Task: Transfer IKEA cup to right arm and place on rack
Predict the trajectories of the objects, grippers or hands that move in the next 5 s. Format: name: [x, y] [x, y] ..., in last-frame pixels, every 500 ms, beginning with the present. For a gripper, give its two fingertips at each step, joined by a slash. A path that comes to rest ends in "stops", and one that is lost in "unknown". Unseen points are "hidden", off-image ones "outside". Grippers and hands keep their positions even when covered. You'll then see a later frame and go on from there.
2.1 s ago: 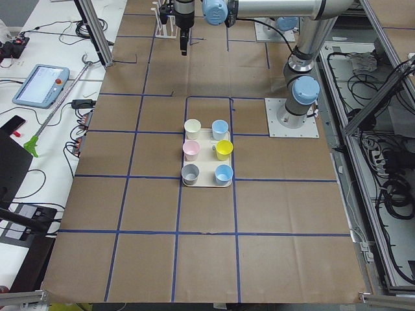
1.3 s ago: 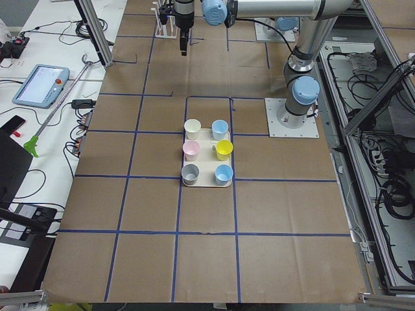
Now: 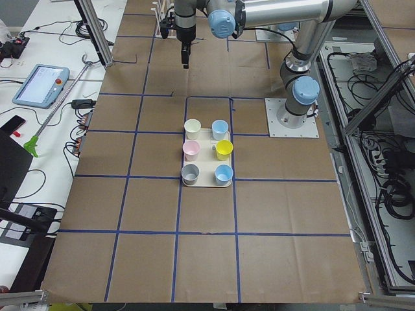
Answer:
cream cup: [193, 129] [193, 129] [193, 129] [193, 129] [193, 129] [193, 129] [191, 127] [190, 126] [188, 123] [177, 101] [165, 79]
robot's left gripper: [187, 70]/[189, 56] [193, 96]/[194, 81] [196, 109]/[197, 94] [199, 121]/[200, 107] [197, 128]/[198, 114] [195, 130]/[197, 116] [195, 129]/[196, 118] [194, 124]/[194, 124] [190, 117]/[190, 117] [186, 98]/[186, 98] [171, 79]/[171, 78]

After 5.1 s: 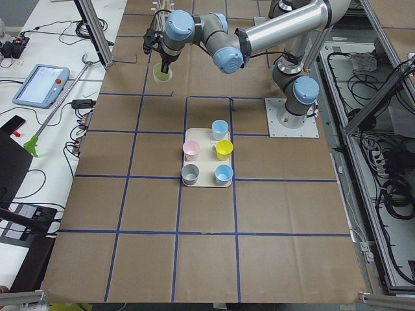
cream cup: [162, 73] [164, 59] [165, 45] [167, 32] [170, 30] [174, 28] [177, 26] stops
robot's left gripper: [165, 68]/[165, 68] [159, 44]/[159, 43] [166, 35]/[167, 35] [176, 30]/[176, 30] [182, 28]/[182, 28] [185, 26]/[185, 26] stops
robot's right gripper: outside outside outside/[192, 10] [187, 2]/[195, 15] [185, 7]/[194, 20] [180, 9]/[189, 22] [178, 16]/[188, 28] [174, 18]/[184, 30] [171, 17]/[181, 30] [171, 19]/[181, 31] [171, 21]/[179, 31]

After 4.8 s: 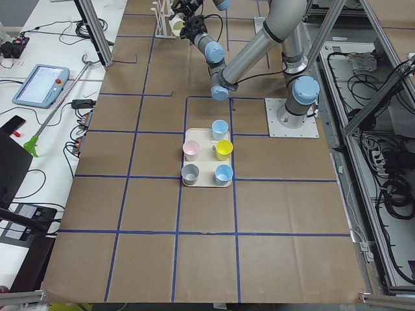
cream cup: [177, 26] [177, 26] [177, 26] [176, 24] [175, 23] hidden hidden hidden hidden [148, 1] [150, 5]
robot's left gripper: [184, 24]/[185, 24] [183, 25]/[184, 24] [177, 28]/[188, 23] [172, 32]/[187, 24] [162, 45]/[176, 35] [144, 60]/[154, 47] [137, 62]/[144, 49] [158, 62]/[164, 50] [181, 57]/[185, 44] [190, 59]/[192, 46] [209, 77]/[209, 63]
robot's right gripper: [171, 20]/[180, 31] [171, 21]/[179, 30] [171, 21]/[178, 30] [171, 21]/[178, 30] [169, 18]/[176, 27] [163, 5]/[168, 13] outside outside outside outside [149, 3]/outside

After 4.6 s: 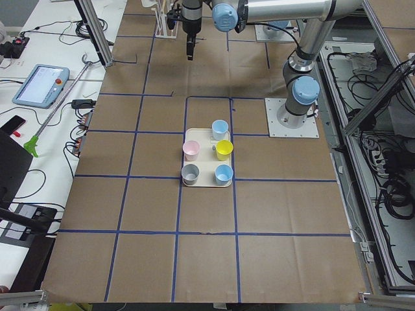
cream cup: [148, 1] [151, 6] [153, 10] [155, 15] stops
light blue cup: [220, 130] [220, 130] [220, 130] [220, 130] [220, 130] [220, 130] [220, 130] [220, 130] [217, 128] [215, 125] [199, 102]
robot's left gripper: [191, 61]/[193, 48] [212, 79]/[211, 65] [232, 99]/[230, 84] [228, 109]/[228, 94] [222, 118]/[222, 103] [219, 127]/[220, 113] [224, 130]/[224, 115] [225, 129]/[225, 119] [225, 124]/[225, 124] [216, 119]/[216, 119] [209, 98]/[209, 98]
robot's right gripper: outside [149, 3]/outside [151, 5]/outside [150, 1]/outside outside outside outside outside/[162, 4] outside/[165, 8] stops

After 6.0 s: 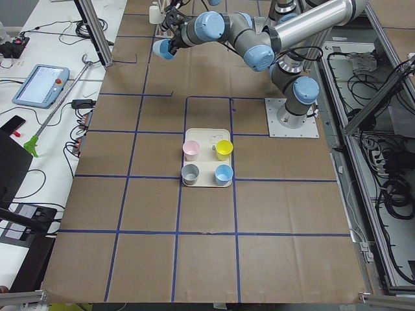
light blue cup: [163, 49] [160, 41] [157, 34] [158, 31] [162, 30] [165, 29] stops
robot's left gripper: [171, 44]/[171, 44] [166, 34]/[166, 34] [163, 33]/[163, 33] [170, 29]/[171, 29] [173, 31]/[174, 30] stops
robot's right gripper: outside/[165, 11] outside/[166, 12] outside/[167, 15] [159, 0]/[167, 15] [160, 2]/[168, 17] [163, 9]/[171, 24] [163, 13]/[173, 27] [163, 16]/[173, 30] [162, 18]/[171, 32] stops

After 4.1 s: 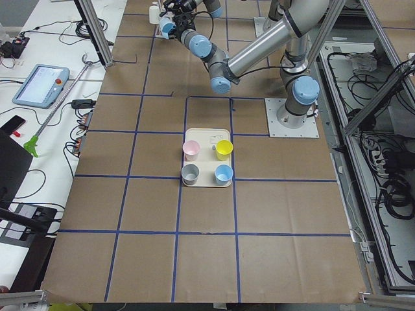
light blue cup: [167, 28] [167, 28] [167, 28] [167, 28] [167, 28] [167, 27] [165, 23] [160, 14] [155, 5] hidden hidden
robot's left gripper: [175, 28]/[176, 28] [175, 28]/[176, 28] [175, 28]/[176, 28] [175, 28]/[176, 27] [173, 28]/[177, 27] [171, 28]/[180, 25] [161, 36]/[178, 30] [150, 54]/[165, 46] [140, 57]/[151, 45] [160, 61]/[164, 48] [185, 55]/[186, 42]
robot's right gripper: [161, 18]/[171, 32] [159, 18]/[169, 33] [159, 19]/[168, 34] [159, 23]/[166, 34] [159, 24]/[166, 34] [159, 24]/[166, 33] [157, 19]/[163, 29] [151, 6]/[156, 15] outside/[151, 0] outside outside

